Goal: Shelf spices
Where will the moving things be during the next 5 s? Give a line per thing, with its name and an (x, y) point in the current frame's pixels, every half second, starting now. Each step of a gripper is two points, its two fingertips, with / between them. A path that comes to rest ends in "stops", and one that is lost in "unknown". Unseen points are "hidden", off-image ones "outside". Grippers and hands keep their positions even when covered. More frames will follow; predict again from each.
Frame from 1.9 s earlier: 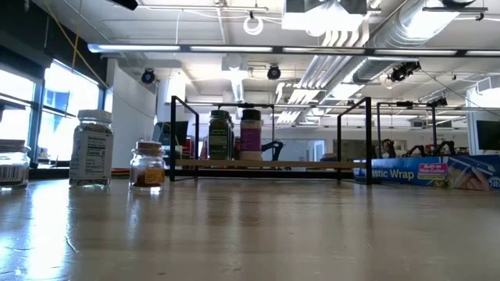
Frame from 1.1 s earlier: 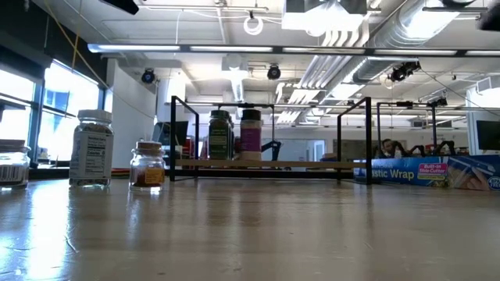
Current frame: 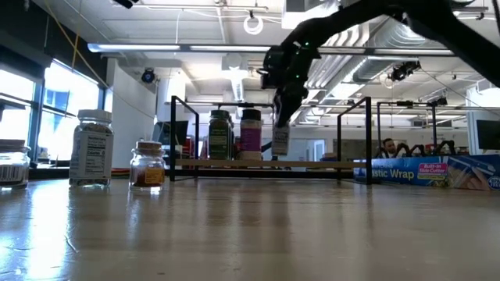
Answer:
bagel seasoning jar: hidden hidden hidden hidden hidden hidden hidden (469, 152) (458, 153) (445, 154) (440, 155)
robot's left gripper: (134, 6)/(140, 0) (135, 1)/outside (135, 2)/outside (136, 1)/outside outside (129, 21)/(137, 14) (136, 22)/(145, 15) (138, 20)/(146, 12) stops
robot's right gripper: (277, 126)/(275, 127) (276, 134)/(272, 134) (276, 134)/(272, 134) (282, 100)/(280, 102) (341, 4)/(328, 19) outside outside (480, 94)/(467, 100) outside (454, 128)/(451, 126) (451, 110)/(452, 109)

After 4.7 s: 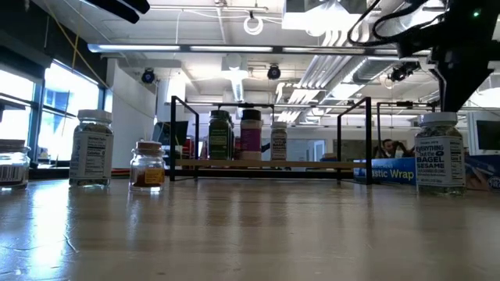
bagel seasoning jar: (440, 155) (440, 155) (440, 155) (435, 154) (347, 111) (288, 110) (282, 138) stops
robot's left gripper: (140, 19)/(148, 10) (140, 19)/(149, 10) (140, 19)/(148, 10) (140, 18)/(148, 10) (140, 19)/(148, 10) (134, 25)/(141, 15) (134, 25)/(141, 15) (133, 26)/(140, 16) (123, 7)/outside outside (121, 1)/outside
robot's right gripper: (447, 118)/(445, 116) (445, 101)/(447, 102) (429, 109)/(439, 114) (430, 131)/(438, 131) (333, 61)/(333, 69) (284, 101)/(279, 101) (284, 123)/(277, 122) (284, 113)/(279, 109) (287, 96)/(283, 96) (280, 134)/(282, 132) (278, 135)/(278, 134)

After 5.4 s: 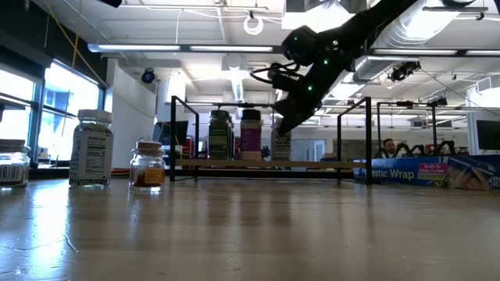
robot's left gripper: (121, 2)/outside (121, 2)/outside (121, 2)/outside (121, 2)/outside (121, 3)/outside (118, 6)/outside (82, 45)/(55, 25) (194, 64)/(186, 59) (126, 69)/(93, 62) (84, 96)/(46, 92) (107, 125)/(70, 124)
robot's right gripper: (279, 134)/(279, 133) (295, 149)/(295, 149) (289, 141)/(289, 140) (295, 139)/(295, 139) (283, 147)/(283, 147) (285, 144)/(285, 144) (282, 77)/(282, 77) (299, 64)/(299, 64) (299, 73)/(299, 73) stops

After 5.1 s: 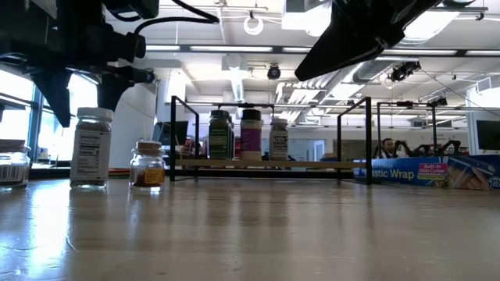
bagel seasoning jar: (91, 148) (101, 148) (102, 148) (97, 147) (153, 118) (249, 71) (291, 124) (283, 135) stops
small corked spice jar: (147, 167) (147, 167) (147, 167) (147, 167) (188, 168) (255, 169) (269, 169) stops
robot's left gripper: (107, 127)/(71, 127) (123, 125)/(87, 124) (128, 122)/(102, 120) (122, 124)/(76, 121) (123, 119)/(96, 116) (247, 45)/(244, 34) (288, 108)/(295, 106) (278, 119)/(286, 116) (283, 109)/(289, 110) (254, 15)/(258, 11) outside
robot's right gripper: (299, 77)/(299, 77) (299, 76)/(299, 77) (299, 77)/(299, 77) (299, 77)/(299, 77) (317, 65)/(317, 65) outside (414, 11)/(414, 13) (416, 11)/(415, 12) (413, 9)/(412, 10) (362, 80)/(363, 79) (281, 74)/(281, 74)

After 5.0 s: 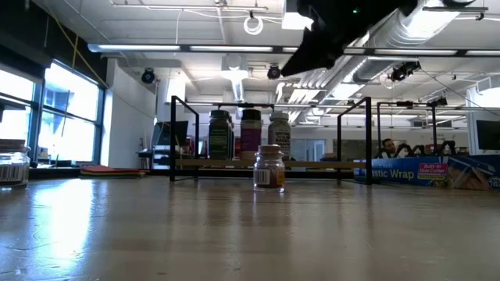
robot's right gripper: (281, 74)/(281, 74) (276, 97)/(276, 97) (274, 115)/(274, 115) (272, 112)/(272, 112) (271, 99)/(271, 99) (276, 107)/(276, 107) (271, 117)/(271, 117) (277, 114)/(277, 114) (279, 113)/(279, 113) (280, 113)/(280, 113) (283, 107)/(283, 107)

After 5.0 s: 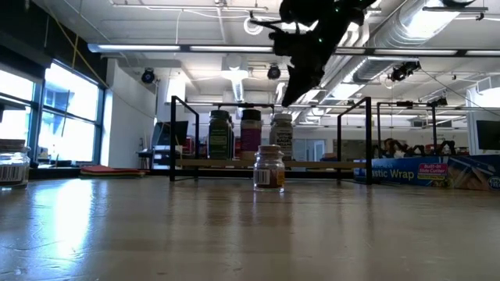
robot's left gripper: outside outside outside outside outside outside outside outside outside (172, 90)/(168, 76) (230, 93)/(229, 76)
robot's right gripper: (283, 107)/(283, 107) (284, 137)/(284, 137) (279, 135)/(279, 135) (275, 123)/(275, 123) (285, 33)/(285, 33) (296, 6)/(296, 6) (292, 19)/(292, 19) (293, 15)/(293, 15) outside outside outside

